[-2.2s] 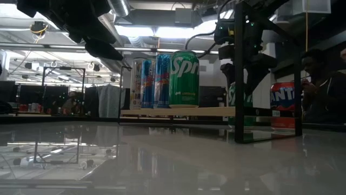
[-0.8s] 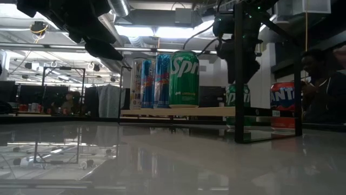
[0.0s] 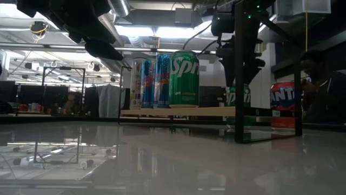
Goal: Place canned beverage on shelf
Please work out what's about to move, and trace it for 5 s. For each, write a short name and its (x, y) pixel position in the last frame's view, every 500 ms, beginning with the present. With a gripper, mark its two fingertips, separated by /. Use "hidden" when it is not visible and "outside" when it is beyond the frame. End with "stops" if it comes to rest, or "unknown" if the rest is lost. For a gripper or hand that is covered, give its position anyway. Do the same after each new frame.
green Sprite can: (238, 106) (238, 106) (238, 106) (238, 106) (234, 95) (229, 83) (221, 72) (216, 76) (214, 80) stops
robot's right gripper: (228, 87)/(243, 89) (228, 98)/(243, 98) (229, 99)/(242, 99) (232, 98)/(239, 99) (235, 98)/(235, 99) (229, 78)/(229, 81) (220, 59)/(218, 65) (216, 66)/(212, 71) (212, 69)/(208, 75) (210, 68)/(206, 75) (224, 51)/(218, 59)

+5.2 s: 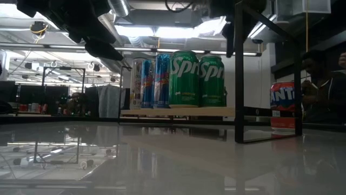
robot's left gripper: (122, 59)/(115, 43) (122, 59)/(115, 43) (122, 59)/(115, 43) (122, 60)/(116, 42) (93, 59)/(98, 24) (22, 35)/(54, 7) outside outside outside outside outside
robot's right gripper: (234, 52)/(228, 58) (233, 87)/(228, 87) (217, 87)/(216, 85) (224, 89)/(222, 86) (226, 90)/(223, 86) (237, 90)/(232, 85) (237, 75)/(232, 71) stops

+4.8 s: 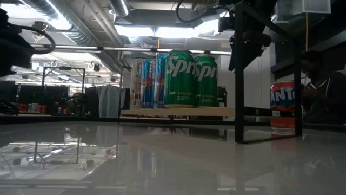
red Fanta can: hidden hidden (89, 98) (137, 76) (185, 54) (211, 59) (215, 69) (216, 69) (216, 69) (212, 69) (205, 69)
robot's left gripper: outside outside/(22, 117) (110, 90)/(128, 82) (162, 55)/(177, 42) (190, 35)/(206, 18) (208, 52)/(225, 37) (212, 61)/(230, 49) (213, 62)/(233, 48) (213, 62)/(233, 48) (213, 62)/(234, 48) (212, 62)/(236, 46)
robot's right gripper: (235, 74)/(230, 71) (235, 74)/(230, 71) (236, 74)/(231, 70) (229, 43)/(221, 52) (226, 34)/(216, 47) (232, 22)/(216, 40) stops

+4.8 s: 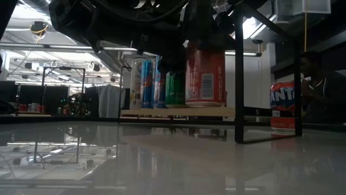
red Fanta can: (205, 69) (205, 69) (205, 69) (205, 69) (205, 69) (205, 69) (205, 69) (205, 69) (210, 70) (212, 71) (212, 72)
robot's left gripper: (212, 63)/(235, 47) (213, 54)/(237, 33) (213, 37)/(235, 13) (207, 8)/outside (184, 3)/outside (163, 57)/(183, 23) (177, 48)/(188, 28) (191, 49)/(196, 41) (194, 54)/(197, 50) (193, 56)/(196, 52) (199, 46)/(202, 42)
robot's right gripper: (230, 21)/(215, 39) (230, 21)/(215, 39) (230, 21)/(215, 39) (230, 21)/(215, 39) (230, 21)/(215, 40) (225, 30)/(215, 41) (217, 42)/(208, 48) (214, 45)/(207, 51) (215, 41)/(206, 50) (217, 51)/(210, 53) (218, 55)/(211, 57)

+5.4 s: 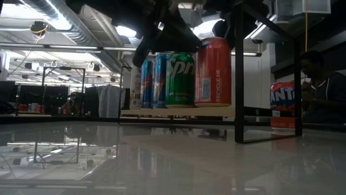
red Fanta can: (213, 73) (213, 73) (213, 73) (212, 73) (211, 73) (209, 74) (208, 74) stops
robot's left gripper: (198, 50)/(201, 47) (195, 50)/(198, 46) (195, 46)/(198, 42) (198, 45)/(201, 41) (197, 50)/(200, 46) (192, 52)/(195, 49) (192, 49)/(195, 45) (192, 47)/(195, 43) (194, 46)/(197, 43) (193, 48)/(196, 44) (191, 48)/(194, 45)
robot's right gripper: (220, 56)/(212, 60) (229, 59)/(218, 62) (227, 55)/(218, 58) (222, 55)/(216, 56) (222, 58)/(215, 61) (222, 57)/(215, 61) (221, 57)/(215, 58) (226, 56)/(223, 56) (220, 57)/(219, 59) (218, 52)/(216, 58) (220, 50)/(216, 58)

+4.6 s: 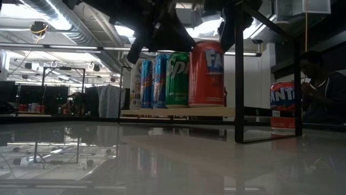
robot's left gripper: (192, 48)/(195, 45) (191, 48)/(194, 45) (191, 40)/(194, 37) (192, 44)/(195, 40) (191, 48)/(194, 44) (187, 45)/(190, 42) (187, 37)/(190, 33) (185, 22)/(188, 18) (182, 19)/(184, 16) (185, 25)/(187, 21) (185, 25)/(188, 22)
robot's right gripper: (218, 52)/(216, 58) (219, 51)/(216, 58) (219, 52)/(217, 57) (218, 59)/(217, 62) (218, 56)/(216, 62) (218, 56)/(216, 62) (224, 54)/(222, 58) (249, 43)/(243, 46) (271, 53)/(278, 58) (274, 80)/(284, 82) (272, 92)/(282, 93)

